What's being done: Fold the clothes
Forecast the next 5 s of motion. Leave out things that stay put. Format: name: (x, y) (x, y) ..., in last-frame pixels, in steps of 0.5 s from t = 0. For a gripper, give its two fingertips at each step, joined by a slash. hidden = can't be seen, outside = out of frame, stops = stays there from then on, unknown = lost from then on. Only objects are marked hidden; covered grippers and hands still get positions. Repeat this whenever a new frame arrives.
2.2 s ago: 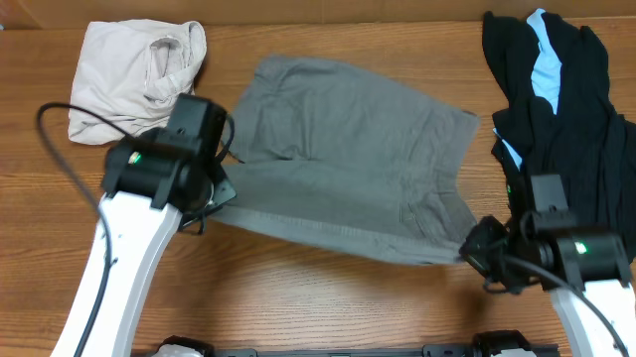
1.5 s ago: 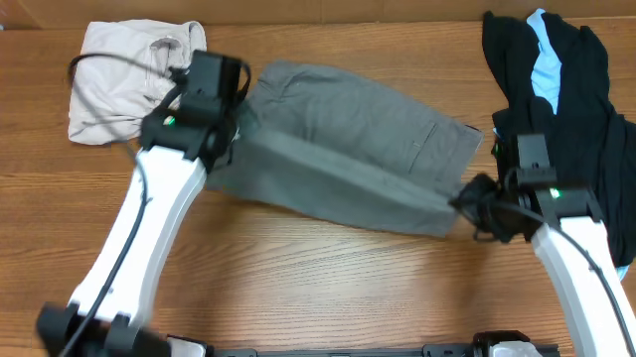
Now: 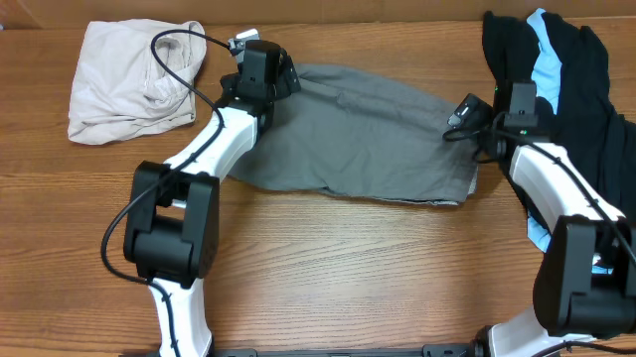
gray shorts: (345, 137) (345, 137) (345, 137) (340, 139) (329, 148) (318, 157) (318, 157) (325, 158) (337, 160) (339, 161) (322, 164)
robot's left gripper: (240, 81)/(282, 68) (238, 86)/(283, 87) (245, 108)/(278, 115) (251, 135)/(256, 135) (231, 169)/(232, 169) (221, 161)/(257, 156) (234, 164)/(243, 162) (239, 157)/(239, 157) (270, 159)/(270, 158) stops
robot's right gripper: (461, 111)/(498, 136) (445, 131)/(472, 144) (438, 137)/(461, 147) (440, 142)/(459, 150) (435, 139)/(464, 151) (429, 142)/(461, 153) (420, 147)/(445, 155) (437, 157)/(437, 157) (478, 143)/(478, 143) (424, 131)/(424, 131) (333, 128)/(333, 128)

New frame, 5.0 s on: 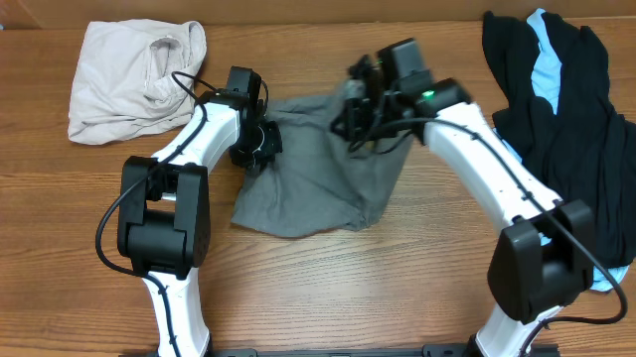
gray shorts: (322, 164) (304, 169) (297, 172) (290, 175) (284, 176) (278, 178) (293, 177) (313, 177) (309, 151) (248, 93) (173, 57)
robot's left gripper: (273, 157)/(273, 157) (272, 157)/(274, 157) (235, 164)/(275, 151) (172, 101)/(216, 79) (161, 98)/(206, 77) (190, 144)/(236, 133) (215, 178)/(256, 172) (253, 164)/(259, 164) (293, 154)/(294, 154) (209, 41)/(210, 40) (116, 6)/(117, 5)
robot's right gripper: (333, 128)/(333, 128) (281, 135)/(281, 135) (282, 132)/(283, 131) (269, 138)/(269, 138) (228, 188)/(266, 174) (354, 94)/(403, 98) (385, 90)/(431, 96) (385, 89)/(430, 94) (390, 89)/(431, 94) (390, 98)/(430, 104) (391, 104)/(430, 110)

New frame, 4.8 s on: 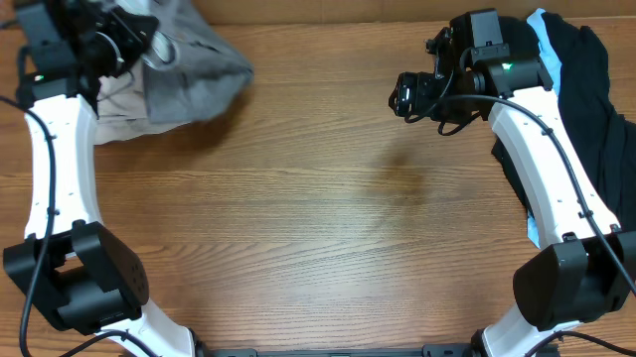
gray shorts: (189, 63) (149, 48) (145, 60) (140, 72) (138, 77) (138, 79) (135, 82) stops
robot's left gripper: (148, 20)/(149, 19) (91, 3)/(92, 1) (125, 95)/(132, 77) (93, 162)/(127, 130) (45, 35)/(100, 22) (77, 91)/(123, 81) (83, 101)/(127, 90) (5, 26)/(66, 8) outside/(60, 0) stops
robot's right gripper: (391, 103)/(431, 109) (391, 106)/(431, 111) (391, 106)/(431, 112) (389, 104)/(432, 112) (388, 101)/(432, 108) (388, 101)/(432, 108) (388, 100)/(433, 107) (431, 36)/(492, 35) (465, 25)/(537, 18) (460, 35)/(531, 29) (468, 120)/(534, 110)

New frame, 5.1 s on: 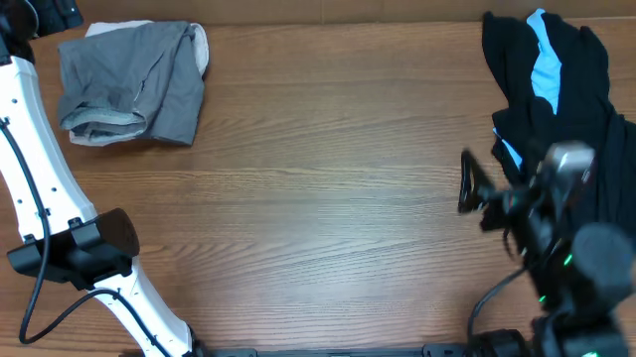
robot's left gripper: outside/(60, 0) outside/(60, 0) outside/(60, 0) outside/(60, 0) outside/(60, 0) outside (123, 71)/(194, 72) (129, 128)/(195, 127) (150, 191)/(209, 191) (157, 204)/(213, 202) (163, 212)/(216, 209)
robot's right gripper: (464, 150)/(525, 141) (443, 201)/(494, 193) (439, 207)/(488, 200) stops

